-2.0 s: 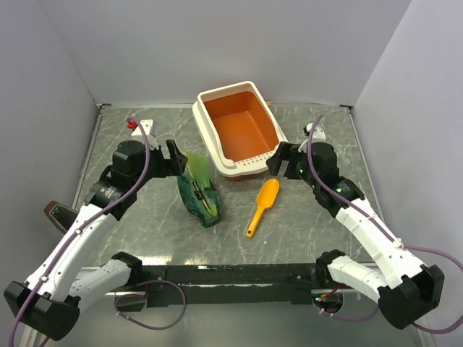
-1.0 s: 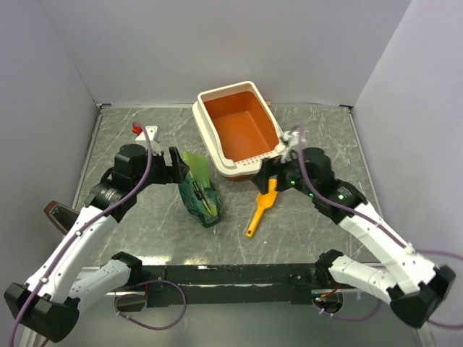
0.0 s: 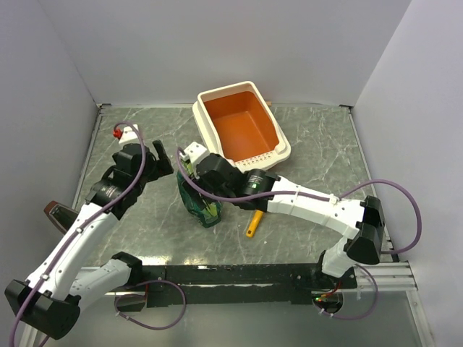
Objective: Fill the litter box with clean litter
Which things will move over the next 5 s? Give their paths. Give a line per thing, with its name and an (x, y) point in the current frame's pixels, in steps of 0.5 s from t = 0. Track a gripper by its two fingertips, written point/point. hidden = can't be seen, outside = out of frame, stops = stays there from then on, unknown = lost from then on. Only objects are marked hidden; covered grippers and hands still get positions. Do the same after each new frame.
black bag clip: (200, 196) hidden hidden hidden hidden (297, 189) (300, 193) (301, 197) stops
robot's left gripper: (142, 168)/(168, 161) (133, 171)/(159, 161) (132, 172)/(158, 161) (132, 172)/(158, 162) (132, 172)/(158, 162) (135, 172)/(161, 163) (140, 171)/(166, 163) (144, 171)/(169, 164) (154, 147)/(181, 144) (179, 139)/(201, 143) (190, 150)/(208, 156)
robot's right gripper: (193, 196)/(210, 180) (191, 196)/(204, 183) (199, 188)/(199, 188) (206, 184)/(206, 184) (248, 172)/(248, 172) (301, 176)/(301, 176) (304, 184)/(305, 185) (297, 184)/(312, 189) (262, 163)/(280, 163) (248, 188)/(265, 183) (248, 196)/(264, 190)

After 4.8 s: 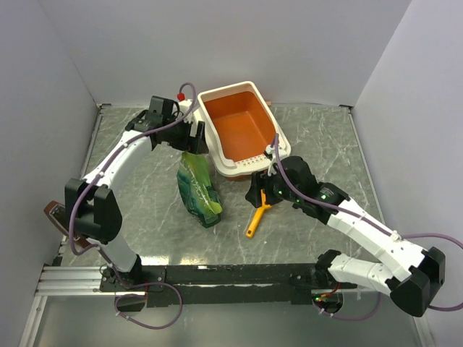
green litter bag: (199, 189) (199, 189) (200, 192) (197, 197) (196, 200) (196, 202) (196, 202) (195, 197) (191, 197) (190, 197) (190, 192)
robot's left gripper: (189, 146)/(208, 152) (194, 156)/(209, 162) (201, 167)/(201, 167) (194, 173)/(194, 173) (187, 173)/(187, 173) (186, 174)/(187, 174) (187, 173)/(187, 173) (153, 140)/(165, 141) (140, 162)/(156, 158) (135, 166)/(152, 162) (135, 167)/(152, 163)
robot's right gripper: (246, 197)/(262, 191) (250, 200)/(266, 193) (253, 204)/(268, 197) (237, 200)/(250, 188) (212, 192)/(220, 176) (200, 189)/(205, 174) (190, 197)/(192, 186) (191, 180)/(191, 180) (181, 172)/(181, 172) (176, 164)/(176, 164) (177, 159)/(177, 159)

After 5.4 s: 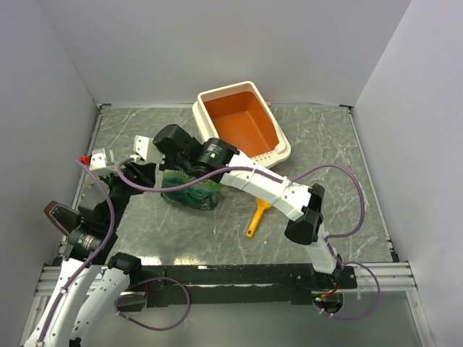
green litter bag: (191, 188) (194, 180) (192, 176) (192, 175) (192, 175) (192, 175) (191, 178) (191, 181) stops
robot's left gripper: (136, 166)/(154, 163) (138, 166)/(156, 163) (139, 169)/(156, 166) (142, 169)/(159, 167) (144, 169)/(162, 168) (145, 169)/(163, 167) (142, 168)/(160, 167) (137, 168)/(155, 166) stops
robot's right gripper: (182, 150)/(182, 150) (181, 153)/(181, 153) (187, 154)/(196, 138) (228, 153)/(242, 137) (218, 169)/(227, 156) (208, 178)/(214, 165) (207, 182)/(207, 182) (208, 185)/(208, 185) (202, 181)/(216, 171) (209, 167)/(224, 152) (203, 176)/(215, 161)

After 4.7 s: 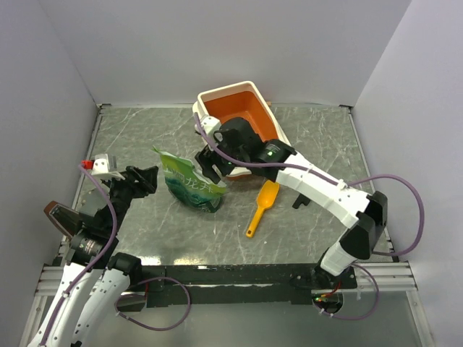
green litter bag: (192, 183) (192, 183) (192, 183) (196, 178) (200, 174) (200, 176) (200, 176) stops
robot's right gripper: (204, 173)/(217, 157) (203, 175)/(216, 160) (203, 175)/(215, 161) (211, 172)/(211, 171) (226, 163)/(226, 163) (223, 162)/(229, 157) (222, 155)/(223, 154) (212, 168)/(212, 168) (209, 178)/(210, 177) (200, 189)/(214, 174) (209, 183)/(225, 166)

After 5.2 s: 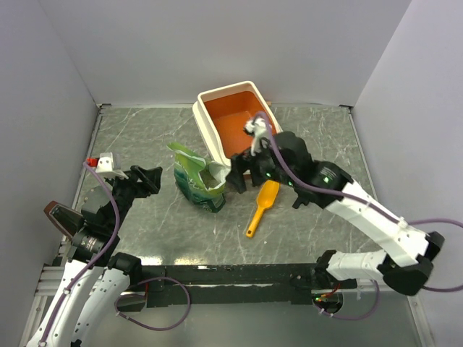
yellow plastic scoop: (263, 205) (263, 205) (263, 205) (264, 207) (257, 209) (239, 206) (223, 200) (214, 196) (210, 196) (209, 192) (211, 179)
robot's left gripper: (141, 169)/(160, 168) (138, 172)/(161, 168) (137, 172)/(161, 169) (137, 172)/(161, 169) (141, 171)/(164, 169) (163, 154)/(180, 156) (184, 175)/(195, 180) (187, 181)/(196, 187) (193, 187)/(193, 187) (185, 181)/(186, 182) (184, 171)/(185, 172)
robot's right gripper: (226, 177)/(247, 164) (253, 212)/(275, 210) (247, 214)/(267, 218) (253, 218)/(258, 219) (254, 223)/(260, 223) (249, 224)/(254, 220) (247, 216)/(251, 209) (235, 211)/(239, 204) (233, 212)/(236, 205) (228, 198)/(243, 180) (230, 159)/(247, 149)

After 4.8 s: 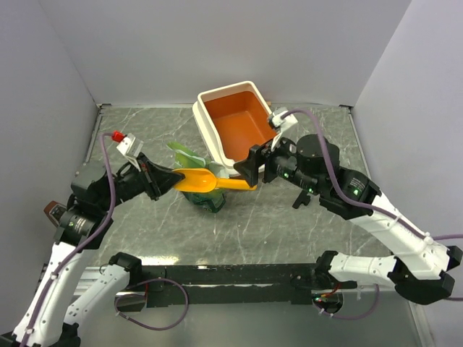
yellow plastic scoop: (211, 181) (211, 173) (210, 170) (208, 169) (207, 168) (206, 169) (217, 161) (240, 159) (257, 173) (264, 187) (263, 191)
robot's left gripper: (183, 174)/(184, 174) (181, 161)/(181, 161) (182, 163)/(182, 163) (181, 162)/(181, 162) (180, 162)/(180, 162) (180, 162)/(180, 162) (171, 152)/(179, 157) (158, 125)/(175, 131) (169, 131)/(186, 152) (181, 142)/(192, 169) (179, 141)/(187, 166)
robot's right gripper: (234, 164)/(253, 152) (236, 154)/(248, 148) (239, 163)/(242, 154) (238, 171)/(239, 161) (230, 174)/(232, 166) (229, 172)/(230, 170) (235, 170)/(236, 167) (263, 161)/(267, 158) (269, 181)/(273, 178) (273, 193)/(277, 190) (275, 196)/(279, 194)

